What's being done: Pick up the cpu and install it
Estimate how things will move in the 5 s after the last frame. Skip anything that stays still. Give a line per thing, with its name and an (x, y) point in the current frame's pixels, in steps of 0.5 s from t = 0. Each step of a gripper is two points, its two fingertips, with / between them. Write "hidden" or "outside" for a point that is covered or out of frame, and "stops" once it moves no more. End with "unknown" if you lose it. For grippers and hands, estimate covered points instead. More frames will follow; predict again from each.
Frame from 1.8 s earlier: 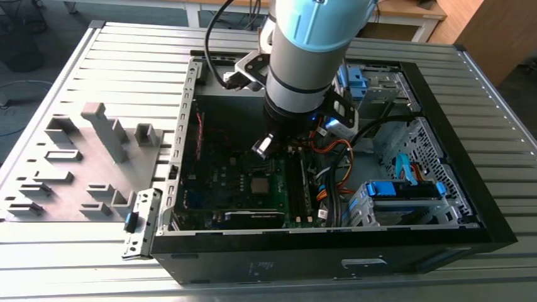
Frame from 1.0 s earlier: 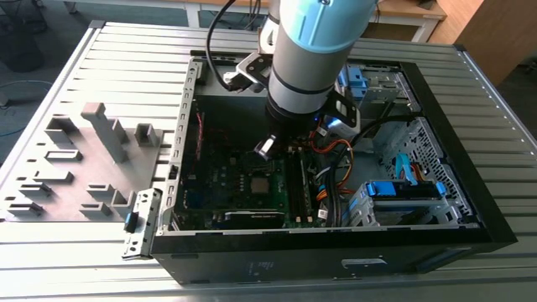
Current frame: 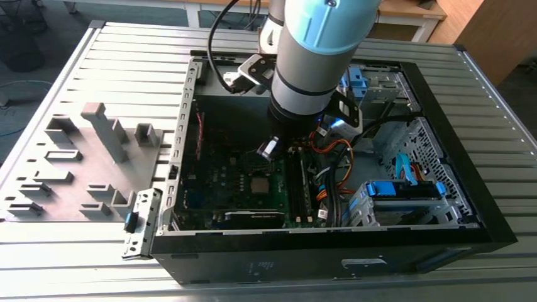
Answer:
metal CPU socket load plate: (255, 160) (255, 161) (255, 161) (255, 162) (255, 163) (256, 163) (256, 164) (257, 172) (259, 183) stops

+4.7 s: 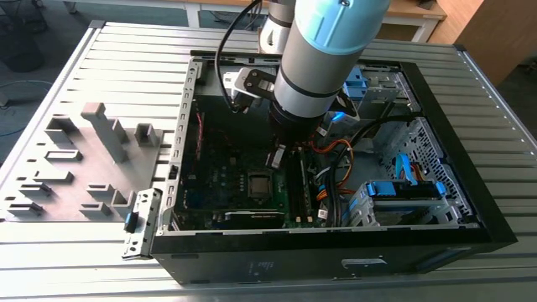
gripper: (276, 159)/(275, 160) (276, 159)/(275, 160) (276, 159)/(275, 160) (275, 159)/(275, 160) (272, 162)/(272, 162) (269, 168)/(269, 169) (267, 173)/(267, 173) stops

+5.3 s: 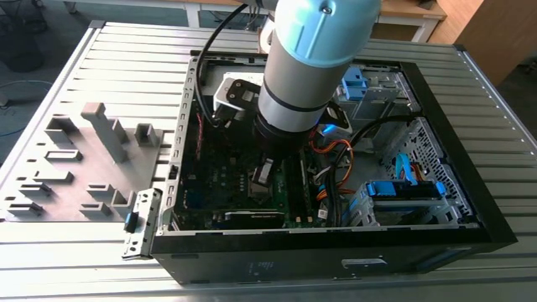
gripper: (266, 171)/(266, 171) (266, 171)/(266, 171) (266, 169)/(266, 169) (266, 165)/(266, 166) (267, 164)/(266, 164) (268, 161)/(267, 161) (269, 157)/(269, 157) (269, 155)/(269, 155) (270, 154)/(270, 154) (272, 152)/(272, 153) (275, 151)/(275, 151)

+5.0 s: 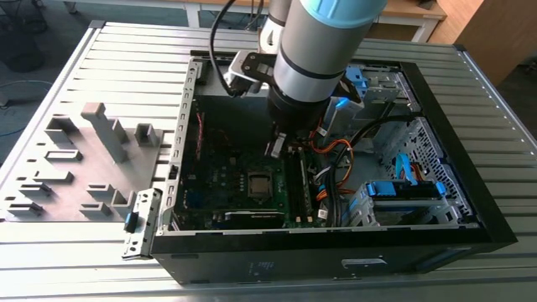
gripper: (275, 151)/(275, 151) (278, 149)/(278, 149) (280, 145)/(280, 145) (281, 142)/(281, 142) (282, 139)/(281, 139) (281, 138)/(281, 139) (281, 138)/(281, 138) (280, 137)/(280, 137) (280, 138)/(280, 138) stops

